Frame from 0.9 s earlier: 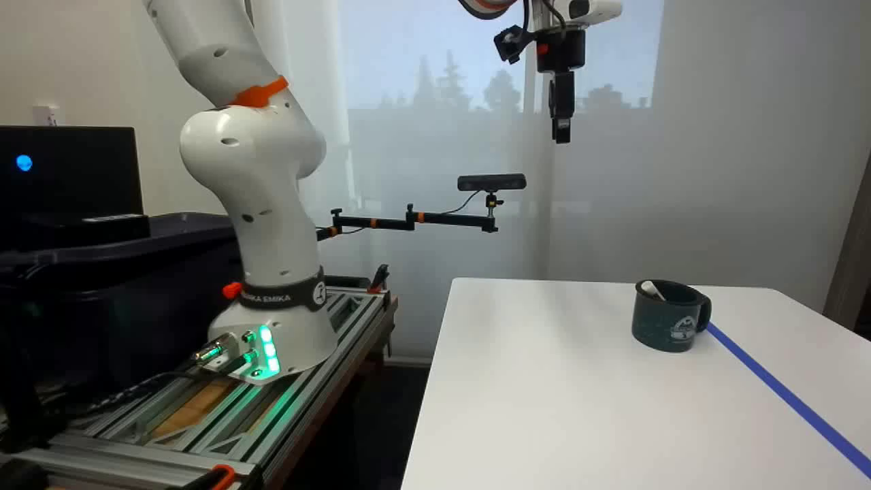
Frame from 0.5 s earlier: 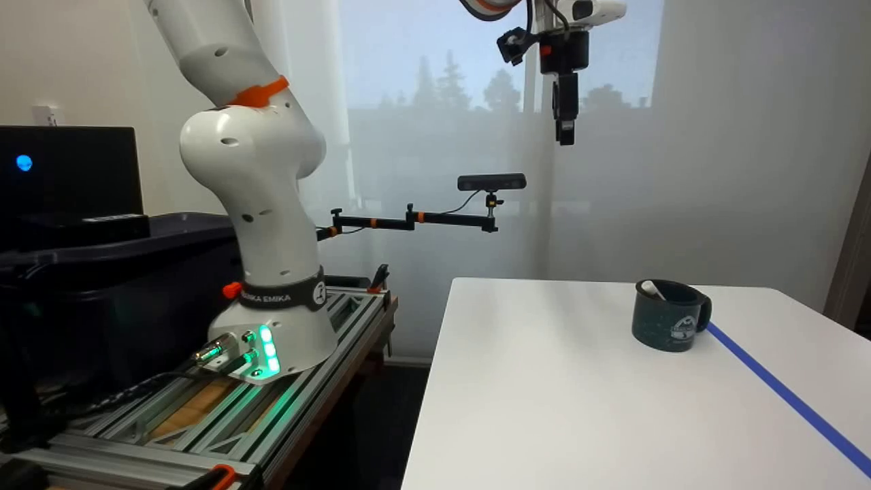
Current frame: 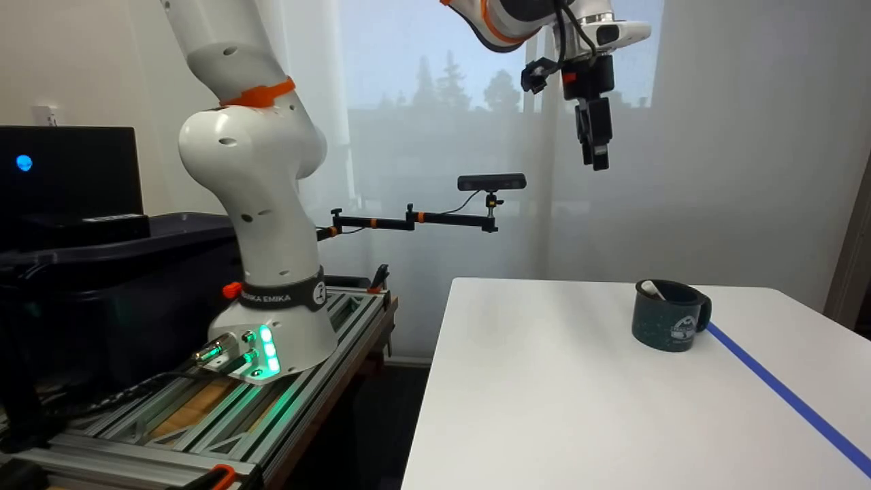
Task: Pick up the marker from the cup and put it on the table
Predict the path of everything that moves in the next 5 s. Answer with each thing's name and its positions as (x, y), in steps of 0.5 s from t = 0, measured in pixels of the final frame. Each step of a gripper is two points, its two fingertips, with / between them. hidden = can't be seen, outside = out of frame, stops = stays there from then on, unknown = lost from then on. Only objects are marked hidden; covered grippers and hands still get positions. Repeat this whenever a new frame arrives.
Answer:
red and white marker: (664, 308) (664, 308) (664, 308) (664, 308) (664, 308) (664, 308) (664, 308) (664, 306) (661, 301) (656, 264) (701, 235)
gripper: (603, 170)/(592, 165) (630, 212)/(614, 202) (643, 244)/(624, 230) (652, 264)/(631, 247) (661, 277)/(639, 260) (669, 287)/(651, 272) (662, 292)/(647, 279) (657, 292)/(651, 286) (653, 283)/(648, 278) (647, 241)/(644, 237) (683, 213)/(681, 211)

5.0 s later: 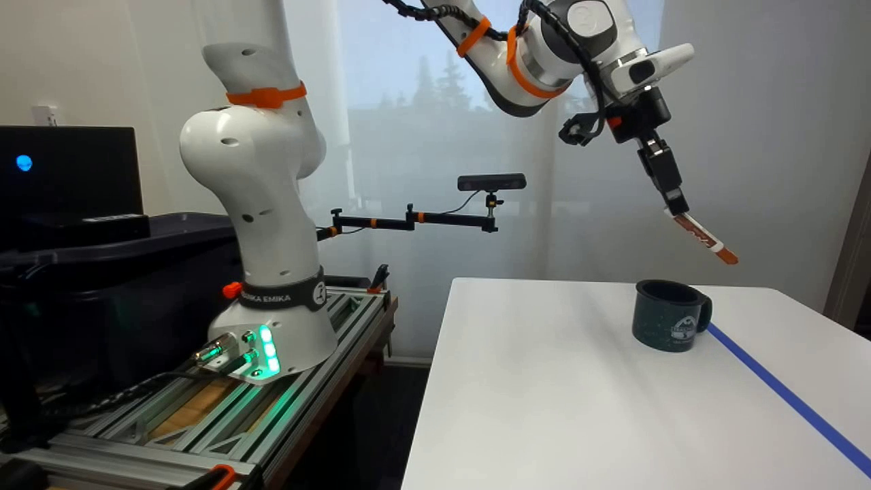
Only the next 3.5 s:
red and white marker: (701, 235) (703, 287) (675, 327) (666, 359) (650, 362) stops
gripper: (683, 213)/(681, 211) (680, 264)/(679, 260) (655, 306)/(655, 301) (639, 340)/(639, 333) (615, 357)/(616, 350) (616, 343)/(615, 329) (615, 296)/(612, 277) (607, 269)/(604, 257)

